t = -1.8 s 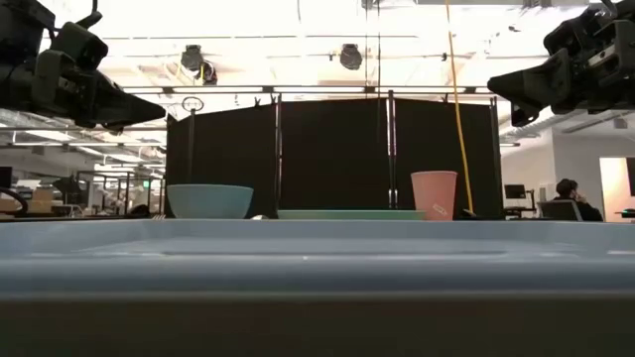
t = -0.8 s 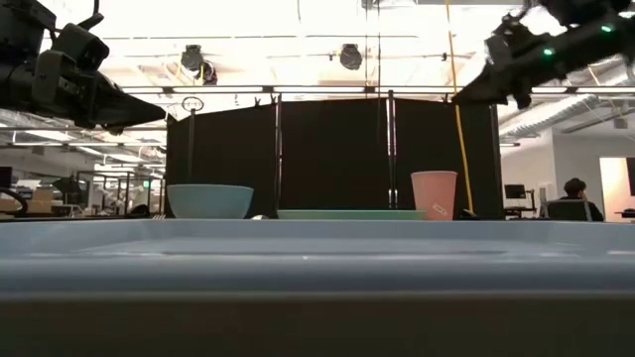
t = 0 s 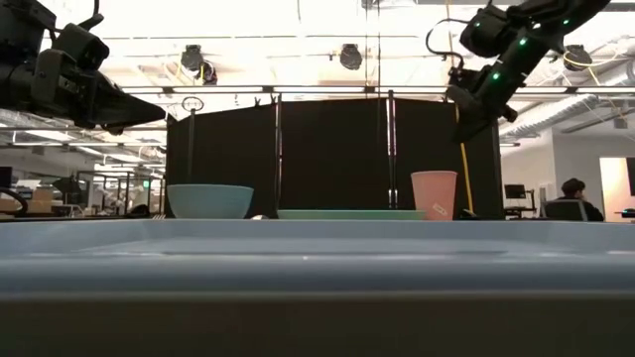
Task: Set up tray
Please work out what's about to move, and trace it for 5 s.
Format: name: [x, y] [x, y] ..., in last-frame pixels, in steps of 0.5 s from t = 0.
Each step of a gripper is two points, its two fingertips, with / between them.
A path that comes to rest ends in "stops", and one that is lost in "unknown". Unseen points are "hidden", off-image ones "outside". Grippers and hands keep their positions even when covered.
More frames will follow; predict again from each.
pink cup: [435, 196] [435, 196] [435, 196] [435, 196] [434, 196] [431, 193] [424, 162] [429, 119] [463, 103] [471, 135] [479, 166]
robot's right gripper: [453, 145]/[456, 145] [447, 153]/[457, 154] [441, 166]/[450, 166] [445, 174]/[454, 174] [439, 184]/[448, 184] [441, 183]/[441, 183] [432, 137]/[432, 137] [426, 94]/[426, 94] [465, 89]/[465, 89] [488, 137]/[488, 137] [476, 154]/[476, 154]

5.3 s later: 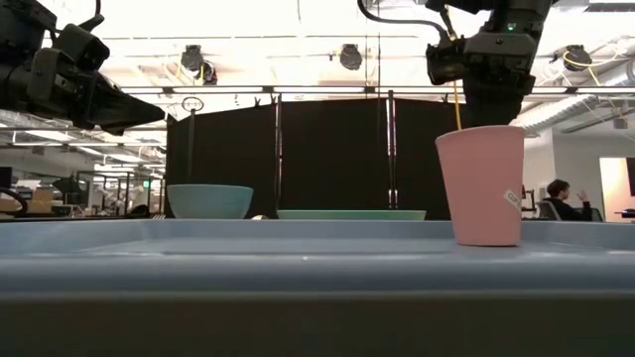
robot's right gripper: [478, 162]/[478, 162] [483, 164]/[483, 165] [482, 160]/[483, 163] [452, 106]/[455, 113] [399, 94]/[404, 99] [401, 154]/[407, 158] [400, 189]/[406, 190] [405, 206]/[411, 207] [405, 201]/[410, 202] [409, 197]/[415, 198] [414, 206]/[419, 207]

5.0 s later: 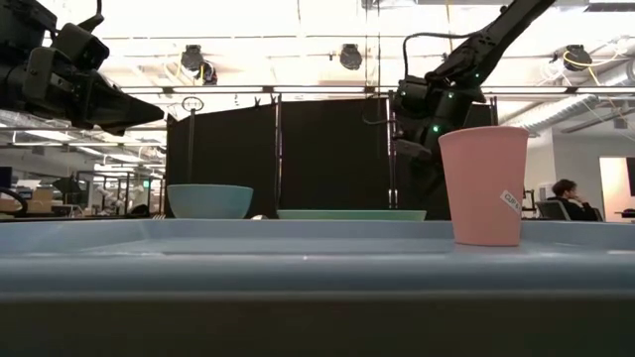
pink cup: [484, 185] [484, 185] [484, 185] [490, 185] [496, 185] stops
green plate: [351, 216] [351, 216] [351, 216] [353, 214] [355, 211] [351, 168] [343, 98] [350, 37] [362, 50] [375, 62] [387, 103]
blue-grey tray: [322, 256] [322, 256] [322, 256] [322, 265] [322, 274] stops
robot's right gripper: [414, 206]/[419, 207] [409, 208]/[415, 210] [412, 213]/[418, 215] [410, 228]/[417, 230] [404, 223]/[404, 223] [389, 186]/[389, 186] [374, 121]/[374, 121] [358, 72]/[358, 72] [339, 62]/[339, 62] [357, 126]/[357, 126] [364, 173]/[364, 173]

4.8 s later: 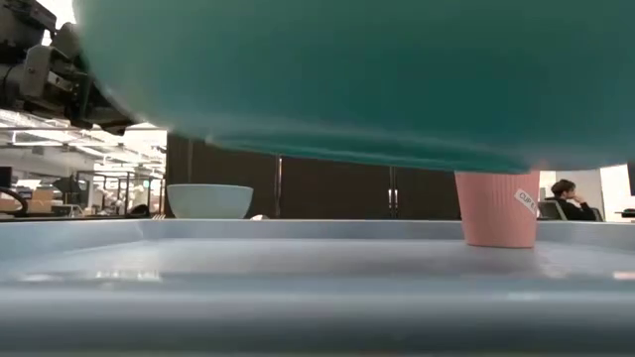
green plate: [382, 69] [393, 139] [398, 153] [398, 186] [392, 209] [392, 196] stops
robot's left gripper: [163, 114]/[159, 111] [162, 113]/[159, 111] [162, 113]/[159, 111] [162, 113]/[159, 111] [162, 113]/[159, 111] [169, 104]/[168, 101] [161, 97]/[164, 94] [167, 137]/[179, 132] [164, 175]/[182, 168] [168, 198]/[185, 194] [177, 201]/[181, 200]
robot's right gripper: [361, 157]/[361, 157] [356, 173]/[356, 173] [362, 185]/[362, 185] [360, 183]/[360, 185] [356, 180]/[356, 185] [295, 113]/[297, 125] [326, 62]/[330, 65] [346, 86]/[351, 85] [349, 91]/[354, 90] stops

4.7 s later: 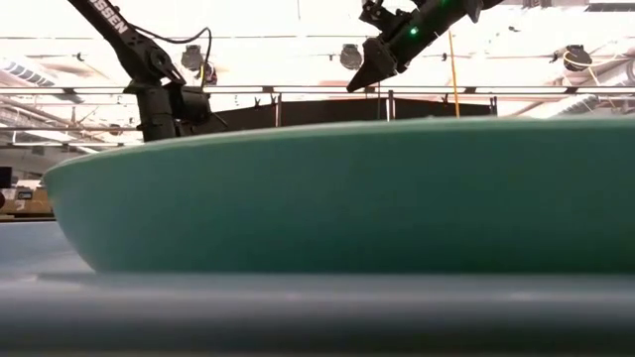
light blue bowl: hidden hidden [214, 120] [217, 74] [231, 40] [258, 50] [291, 59] [321, 75] [337, 105] [340, 96] [361, 98]
robot's left gripper: [167, 203]/[184, 199] [181, 197]/[181, 197] [195, 144]/[196, 144] [216, 104]/[216, 104] [258, 58]/[258, 57] [287, 115]/[287, 114] [319, 125]/[319, 124] [329, 142]/[329, 142] [344, 143]/[343, 139] [353, 134]/[352, 130] [353, 129]/[350, 121]
robot's right gripper: [350, 92]/[354, 90] [356, 98]/[360, 95] [361, 102]/[366, 100] [369, 81]/[375, 80] [374, 77]/[380, 76] stops

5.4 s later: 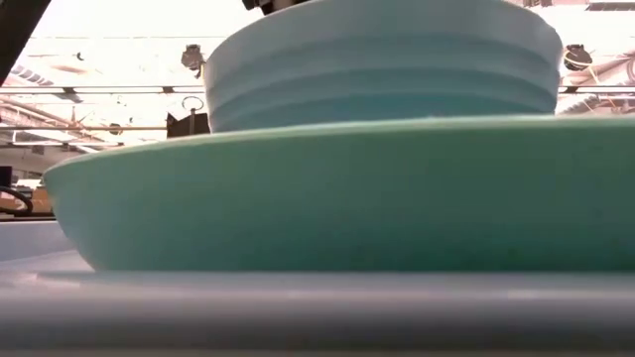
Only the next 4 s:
green plate: [392, 196] [392, 196] [392, 196] [392, 196] [392, 196] [413, 196] [441, 199] [446, 199] [446, 199]
light blue bowl: [383, 107] [383, 107] [383, 107] [383, 107] [383, 107] [401, 107] [426, 109] [432, 109] [432, 109]
robot's left gripper: [355, 133]/[349, 116] [305, 66]/[296, 50] [163, 175]/[144, 167] [126, 195]/[96, 184] [107, 197]/[105, 196] [118, 212]/[115, 211] [156, 204]/[155, 204] [126, 213]/[125, 213] [115, 234]/[114, 234]
robot's right gripper: [376, 78]/[382, 78] [376, 63]/[381, 63] [380, 55]/[385, 56] [378, 53]/[384, 54] [375, 47]/[381, 49] stops

